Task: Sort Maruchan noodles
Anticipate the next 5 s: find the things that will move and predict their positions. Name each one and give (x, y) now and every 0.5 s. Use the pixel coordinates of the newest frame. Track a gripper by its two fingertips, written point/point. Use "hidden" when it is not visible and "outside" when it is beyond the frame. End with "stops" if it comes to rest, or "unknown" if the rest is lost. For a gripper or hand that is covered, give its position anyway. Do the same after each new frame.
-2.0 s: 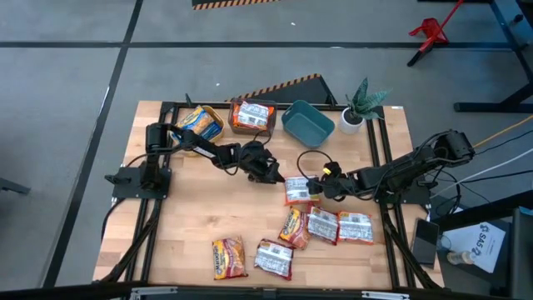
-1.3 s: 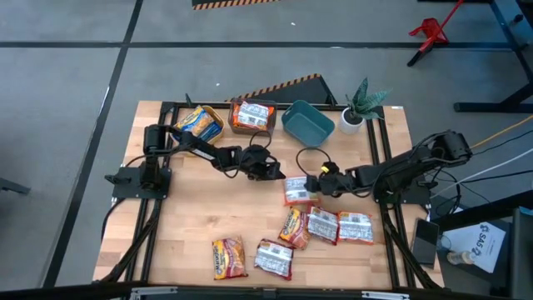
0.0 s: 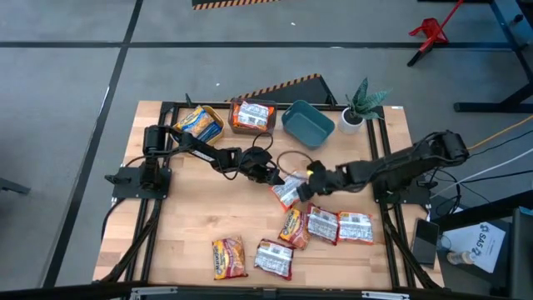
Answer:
orange noodle packet: (291, 190) (291, 189) (286, 185) (283, 182) (283, 181) (284, 178) (286, 170) (282, 141) (270, 112) (259, 101) (254, 100)
robot's left gripper: (274, 184)/(283, 186) (274, 184)/(283, 186) (274, 185)/(283, 187) (277, 184)/(284, 186) (279, 183)/(284, 184) (280, 179)/(284, 180) (283, 174)/(287, 174) (280, 140)/(282, 139) (266, 106)/(267, 105) (249, 98)/(251, 101) (246, 101)/(248, 105)
robot's right gripper: (297, 191)/(305, 187) (307, 198)/(316, 193) (297, 191)/(305, 186) (293, 187)/(301, 182) (293, 189)/(301, 184) (294, 186)/(302, 180) (314, 172)/(323, 167) (318, 167)/(327, 162) stops

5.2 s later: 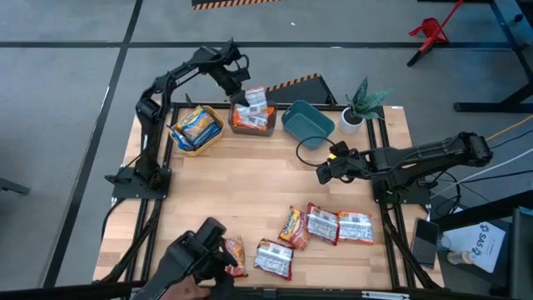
orange noodle packet: (356, 227) (356, 227) (356, 227) (356, 227) (356, 227) (356, 227) (356, 227) (356, 227) (355, 227) (355, 226) (320, 192)
dark red noodle packet with white label: (323, 223) (323, 223) (323, 223) (323, 223) (323, 223) (323, 223) (323, 223) (323, 223) (323, 223) (322, 223) (296, 207)
yellow and red Maruchan packet: (296, 227) (296, 227) (296, 227) (296, 227) (296, 227) (296, 227) (296, 227) (296, 227) (296, 227) (296, 227) (284, 226)
robot's left gripper: (248, 102)/(250, 106) (247, 108)/(249, 111) (246, 108)/(248, 113) (243, 106)/(245, 113) (244, 99)/(246, 107) (241, 96)/(243, 106) (236, 84)/(238, 94) (256, 118)/(251, 127) (261, 133)/(255, 143) (260, 128)/(256, 139) (260, 127)/(256, 138)
robot's right gripper: (318, 165)/(327, 160) (314, 170)/(323, 165) (314, 170)/(323, 165) (314, 170)/(323, 165) (314, 170)/(323, 166) (313, 172)/(322, 167) (306, 174)/(313, 166) (335, 197)/(340, 187) (355, 233)/(362, 224) (358, 236)/(366, 227) (320, 194)/(328, 186)

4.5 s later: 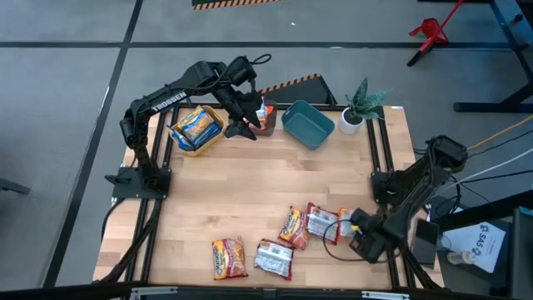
orange noodle packet: (355, 226) (320, 192) (303, 176) (300, 175) (294, 172) (287, 169) (286, 168) (288, 170) (286, 163) (276, 136) (265, 107)
dark red noodle packet with white label: (322, 223) (296, 207) (283, 200) (282, 200) stops
yellow and red Maruchan packet: (296, 227) (284, 226) stops
robot's left gripper: (260, 128)/(256, 139) (260, 127)/(256, 138) (264, 148)/(261, 155) (274, 175)/(275, 181) (268, 166)/(274, 169) (267, 169)/(274, 171) (274, 169)/(280, 171) (277, 173)/(280, 173) (281, 163)/(281, 163) (273, 126)/(273, 126) (271, 105)/(271, 105)
robot's right gripper: (358, 236)/(366, 227) (320, 194)/(328, 186) (310, 181)/(320, 177) (313, 183)/(323, 180) (301, 181)/(311, 179) (291, 181)/(299, 179) (289, 182)/(297, 179) (291, 184)/(299, 181) (292, 181)/(300, 178) (294, 166)/(301, 163) (297, 153)/(304, 151)

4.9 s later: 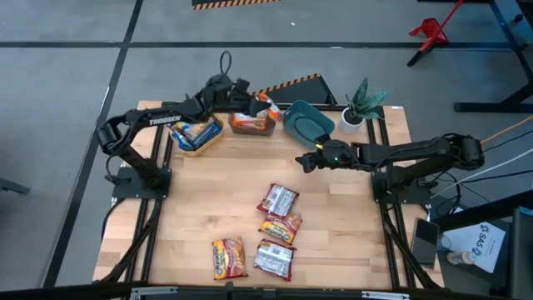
orange noodle packet: (266, 107) (264, 107) (263, 108) (261, 109) (260, 110) (260, 111) (260, 111) (266, 114) (270, 117) stops
robot's left gripper: (271, 105)/(271, 105) (266, 104)/(266, 104) (261, 102)/(261, 102) (262, 105)/(262, 105) (262, 108)/(262, 108) (262, 111)/(262, 111) (262, 107)/(262, 107) (261, 101)/(262, 103) (258, 103)/(257, 103) (241, 84)/(238, 86) (232, 86)/(228, 90)
robot's right gripper: (296, 158)/(303, 155) (300, 141)/(308, 139) (295, 140)/(303, 138) (283, 131)/(291, 127) (286, 123)/(294, 119) (285, 124)/(294, 120) (284, 125)/(293, 122) (283, 126)/(291, 122) (265, 122)/(272, 116) (271, 108)/(278, 103) (269, 113)/(275, 106)

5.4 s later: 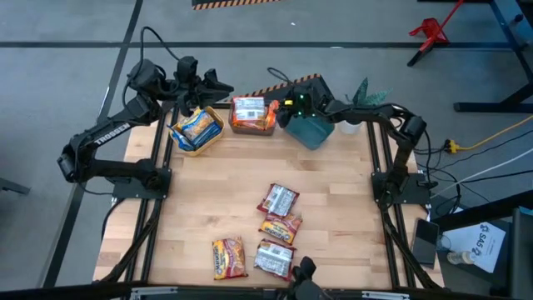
dark red noodle packet with white label: (278, 201) (278, 201) (278, 201) (278, 201) (278, 201) (276, 200) (272, 198) stops
robot's left gripper: (231, 89)/(227, 93) (232, 99)/(227, 103) (239, 144)/(238, 148) (248, 164)/(246, 168) (251, 174)/(252, 176) (255, 179)/(257, 182) (261, 187)/(263, 190) (259, 190)/(261, 192) (257, 195)/(261, 195) (262, 190)/(265, 190) (258, 193)/(262, 193)
robot's right gripper: (273, 111)/(280, 104) (272, 103)/(279, 97) (290, 149)/(294, 140) (296, 191)/(296, 179) (296, 208)/(292, 195) (290, 208)/(287, 196) (280, 209)/(278, 197) (278, 205)/(276, 193) stops

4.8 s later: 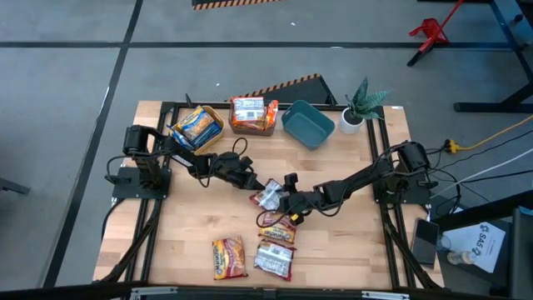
dark red noodle packet with white label: (270, 197) (270, 197) (270, 198) (269, 199) (269, 198) (271, 191) (275, 180) (286, 162) (298, 146) (298, 124) (297, 107)
robot's left gripper: (263, 189)/(266, 189) (260, 193)/(263, 193) (259, 195)/(262, 195) (252, 202)/(259, 202) (255, 201)/(263, 200) (261, 199)/(266, 197) (269, 181)/(271, 179) (283, 162)/(284, 160) (293, 149)/(295, 148) (291, 127)/(292, 125) (288, 98)/(291, 100)
robot's right gripper: (277, 203)/(276, 190) (277, 203)/(276, 191) (277, 203)/(276, 191) (277, 203)/(276, 191) (276, 203)/(275, 191) (274, 200)/(272, 188) (281, 189)/(281, 177) (293, 176)/(298, 163) (302, 168)/(308, 156) (307, 186)/(311, 173) (313, 188)/(319, 176)

